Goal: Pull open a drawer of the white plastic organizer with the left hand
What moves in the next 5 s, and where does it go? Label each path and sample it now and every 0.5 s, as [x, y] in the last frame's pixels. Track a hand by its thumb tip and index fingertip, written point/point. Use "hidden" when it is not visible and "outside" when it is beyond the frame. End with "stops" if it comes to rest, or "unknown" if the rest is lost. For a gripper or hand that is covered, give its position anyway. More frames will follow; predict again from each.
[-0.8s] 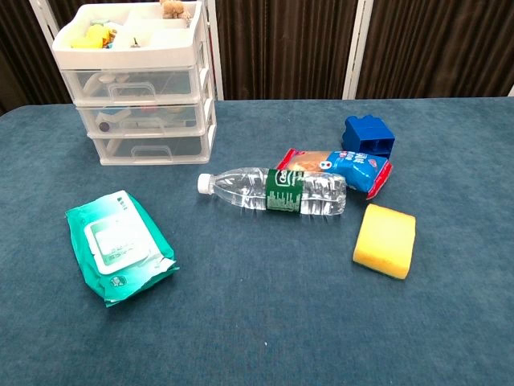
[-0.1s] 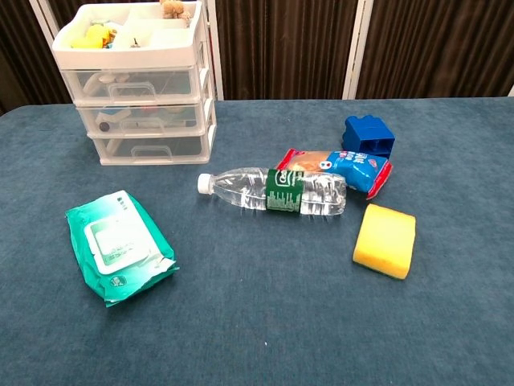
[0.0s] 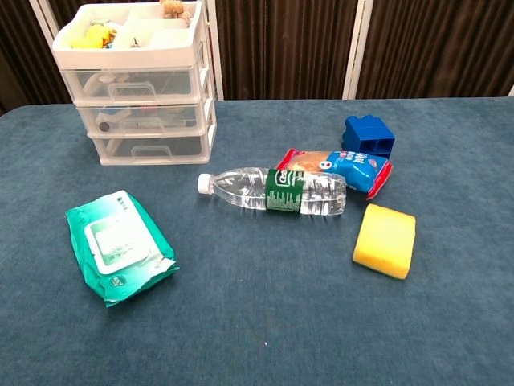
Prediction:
clear plastic drawer: [145, 111] [145, 111] [145, 111] [145, 111] [145, 111] [146, 112] [148, 114] [148, 119] stops
left robot hand: outside [36, 128]/[64, 115] [77, 126]/[100, 119] [121, 130]/[137, 126] [141, 134]/[156, 130] [152, 135]/[167, 132] [158, 138]/[173, 134] [151, 145]/[169, 139] [130, 126]/[154, 118] [113, 111]/[138, 108] [110, 121]/[132, 124]

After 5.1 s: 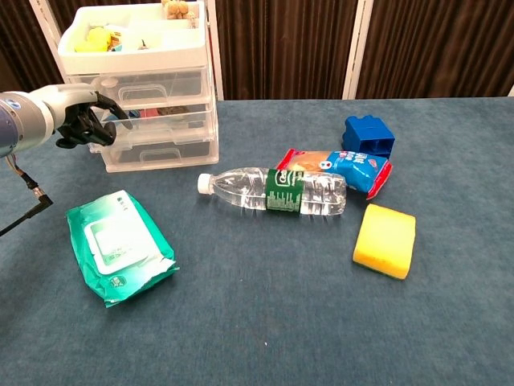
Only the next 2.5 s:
clear plastic drawer: [148, 121] [150, 128] [153, 137] [157, 145] stops
left robot hand: [110, 124]/[131, 128] [112, 132]/[135, 138] [116, 142]/[142, 150] [121, 149]/[150, 157] [102, 171]/[127, 128] outside

